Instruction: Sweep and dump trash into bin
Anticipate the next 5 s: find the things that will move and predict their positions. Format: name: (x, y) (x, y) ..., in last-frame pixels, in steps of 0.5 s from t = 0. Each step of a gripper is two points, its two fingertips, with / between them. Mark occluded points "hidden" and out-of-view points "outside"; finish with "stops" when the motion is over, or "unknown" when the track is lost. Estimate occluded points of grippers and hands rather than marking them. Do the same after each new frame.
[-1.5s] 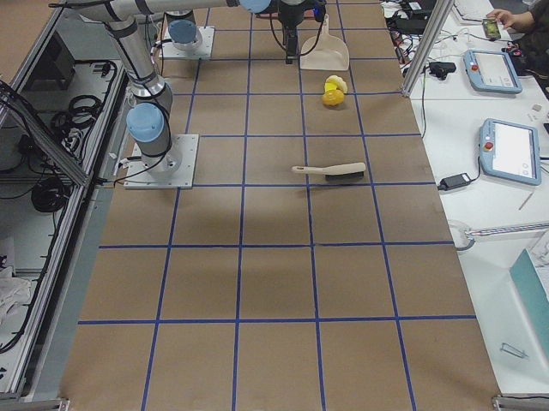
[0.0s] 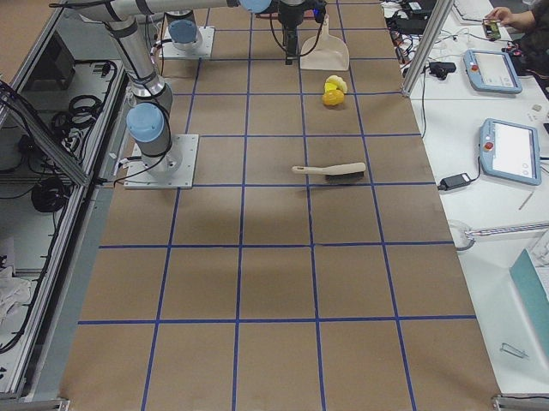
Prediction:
robot's left gripper: outside outside outside outside outside outside outside outside outside outside/(316, 7) (334, 15)/(317, 18)
robot's right gripper: (286, 48)/(289, 64) (286, 48)/(288, 64) (287, 50)/(290, 67) (290, 80)/(290, 97) (294, 111)/(297, 129) (302, 134)/(308, 153) (304, 152)/(311, 172) (304, 160)/(310, 180) (303, 164)/(308, 182) (303, 165)/(307, 182) (304, 169)/(306, 179)

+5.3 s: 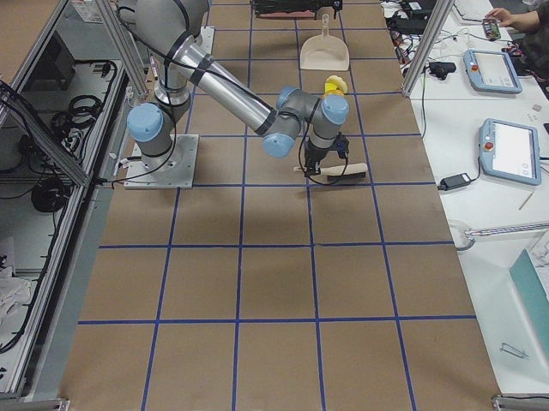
beige hand brush with black bristles: (337, 171) (339, 164) (340, 154) (339, 136) (337, 124) (334, 114) (332, 105) (332, 98) (332, 95) (333, 91) (332, 85)
orange-yellow lump: (333, 98) hidden hidden hidden hidden hidden (332, 95) (332, 90) (331, 86) (330, 82) (328, 76)
small yellow sponge: (330, 87) hidden hidden hidden hidden hidden (330, 87) (329, 85) (327, 82) (325, 79) (324, 73)
robot's right gripper: (306, 171)/(307, 177) (308, 166)/(309, 172) (311, 152)/(311, 157) (310, 134)/(310, 139) (308, 121)/(308, 126) (304, 108)/(304, 113) (304, 100)/(304, 105) (304, 95)/(304, 99) (303, 93)/(302, 97) (305, 87)/(305, 92) (306, 81)/(306, 86)

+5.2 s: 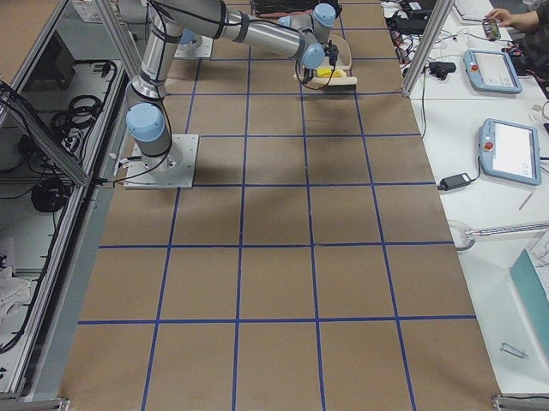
beige hand brush with black bristles: (331, 83) (328, 77) (325, 70) (323, 63) (321, 57) (319, 53) (320, 53) (323, 60) (329, 71) (335, 89) (340, 121)
orange-yellow lump: (328, 74) (325, 68) (323, 61) (321, 56) (320, 53) (319, 51) (319, 51) (319, 52) stops
small yellow sponge: (323, 71) (322, 64) (319, 58) (317, 52) (318, 49) stops
pale yellow curved piece: (337, 74) (334, 68) (331, 61) (329, 56) (328, 51) (327, 48) (327, 48) (328, 49) (329, 52) stops
robot's right gripper: (305, 80)/(305, 84) (302, 73)/(302, 78) (299, 66)/(299, 70) (297, 58)/(296, 62) (295, 52)/(295, 56) (294, 46)/(293, 51) (294, 45)/(293, 50) (295, 49)/(293, 53) (301, 57)/(300, 61) (305, 82)/(305, 86) (310, 119)/(310, 124)

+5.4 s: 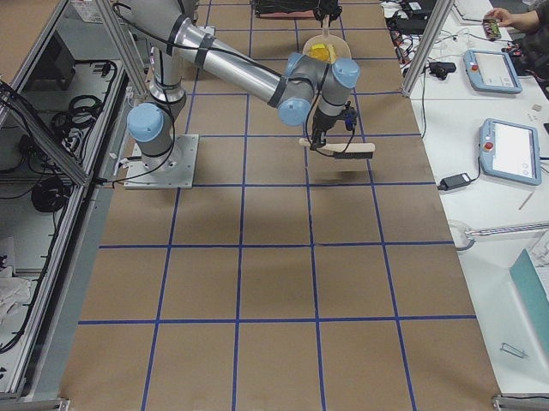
beige hand brush with black bristles: (344, 150) (343, 158) (342, 165) (340, 168) stops
robot's right gripper: (312, 145)/(312, 150) (312, 159)/(312, 165) (310, 163)/(311, 168) (309, 167)/(310, 172) (309, 167)/(309, 173) (309, 168)/(309, 173) (309, 164)/(310, 176) (312, 152)/(314, 171) (306, 116)/(308, 134) (296, 87)/(298, 103) (292, 72)/(295, 88)

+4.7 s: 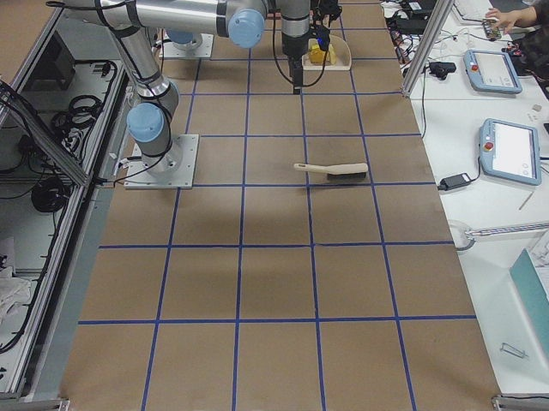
beige dustpan: (327, 51) (327, 51) (327, 51) (327, 51) (327, 51) (327, 43) (328, 33) (329, 27) hidden hidden hidden
orange-yellow lump: (319, 56) (319, 56) (319, 56) (319, 56) (319, 56) (320, 48) (320, 38) (321, 31) hidden hidden hidden
small yellow sponge: (318, 48) (318, 48) (318, 48) (318, 48) (318, 48) (319, 40) (319, 31) (319, 24) hidden hidden hidden
pale yellow curved piece: (330, 53) (330, 53) (330, 53) (330, 53) (330, 53) (331, 45) (332, 35) (332, 28) hidden hidden hidden
robot's left gripper: (329, 29)/(323, 29) (329, 29)/(323, 29) (329, 29)/(323, 29) (329, 29)/(323, 29) (329, 29)/(323, 29) (329, 28)/(323, 29) (329, 18)/(323, 19) outside outside outside outside
robot's right gripper: (293, 78)/(297, 94) (289, 70)/(292, 87) (283, 71)/(286, 88) stops

